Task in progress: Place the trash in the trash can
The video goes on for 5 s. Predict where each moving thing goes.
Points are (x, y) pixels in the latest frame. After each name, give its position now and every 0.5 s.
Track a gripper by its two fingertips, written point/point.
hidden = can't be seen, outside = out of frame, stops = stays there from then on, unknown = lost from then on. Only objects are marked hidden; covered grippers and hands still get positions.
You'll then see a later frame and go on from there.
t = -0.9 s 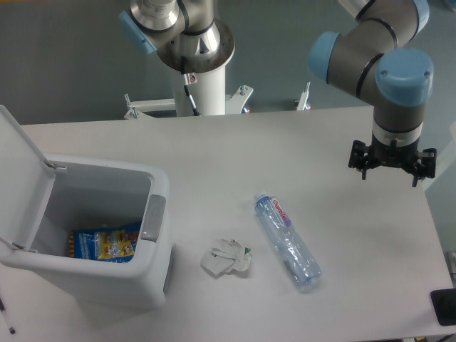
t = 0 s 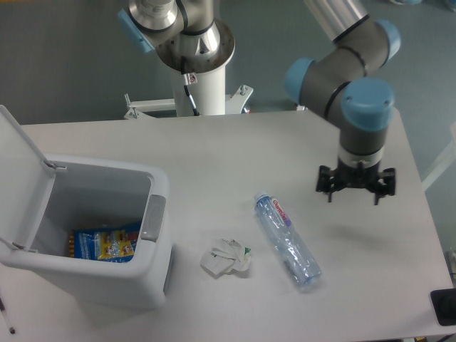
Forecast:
clear plastic water bottle: (288, 242) (288, 242) (291, 241) (297, 241) (304, 249) (282, 256) (195, 245) (108, 234) (72, 228) (76, 225) (80, 222)
gripper: (374, 200)/(332, 199) (327, 214)/(287, 211) (326, 241)/(287, 247) (331, 262)/(297, 271) (328, 278)/(314, 283) (323, 287)/(303, 290) (221, 220)/(193, 209) (65, 243)/(33, 223) (74, 247)/(11, 211) (299, 247)/(248, 250) (277, 255)/(237, 257)

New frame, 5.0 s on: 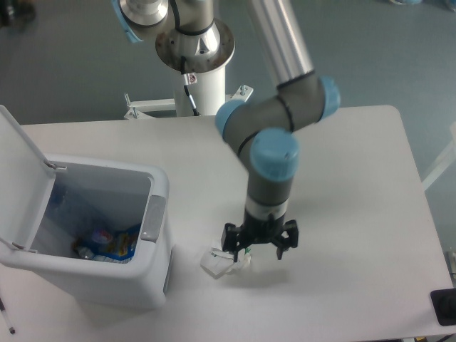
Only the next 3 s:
crumpled white paper: (227, 258) (224, 259) (225, 254) (226, 249) (131, 242) (117, 247) (124, 247)
gripper: (277, 255)/(237, 257) (247, 262)/(233, 262) (254, 267)/(254, 267) (275, 257)/(275, 257) (130, 228)/(127, 228) (155, 227)/(97, 214) (323, 237)/(275, 242)

